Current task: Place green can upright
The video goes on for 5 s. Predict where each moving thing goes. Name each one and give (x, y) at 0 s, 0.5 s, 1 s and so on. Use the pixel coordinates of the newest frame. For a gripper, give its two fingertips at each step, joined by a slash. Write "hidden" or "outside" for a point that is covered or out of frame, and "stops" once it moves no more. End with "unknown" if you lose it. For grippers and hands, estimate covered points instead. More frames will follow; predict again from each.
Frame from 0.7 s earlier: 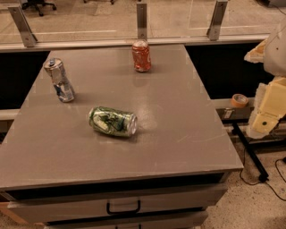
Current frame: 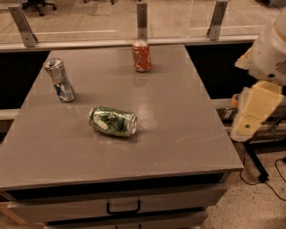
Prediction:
green can: (113, 122) (113, 122) (113, 122) (113, 122) (113, 122) (113, 122) (113, 122) (113, 121) (112, 121) (123, 102) (136, 98)
robot gripper: (239, 138)/(236, 64) (191, 153)/(199, 81) (174, 158)/(186, 86) (146, 152)/(157, 83) (125, 149)/(136, 85) (108, 148)/(119, 88) (92, 148)/(103, 91) (94, 143)/(103, 101) (99, 134)/(103, 112) (109, 114)/(115, 93) (122, 107)/(126, 86)

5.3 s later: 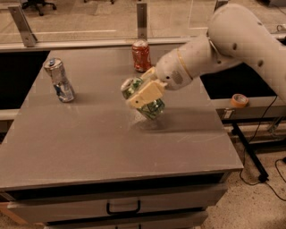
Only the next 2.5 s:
green can: (143, 98) (153, 97) (161, 101) (163, 103) (166, 105) (168, 107)
robot gripper: (129, 104)/(133, 83) (141, 103)/(144, 83) (151, 106)/(153, 85) (154, 109)/(156, 87) (157, 111)/(159, 90) (159, 113)/(160, 91)

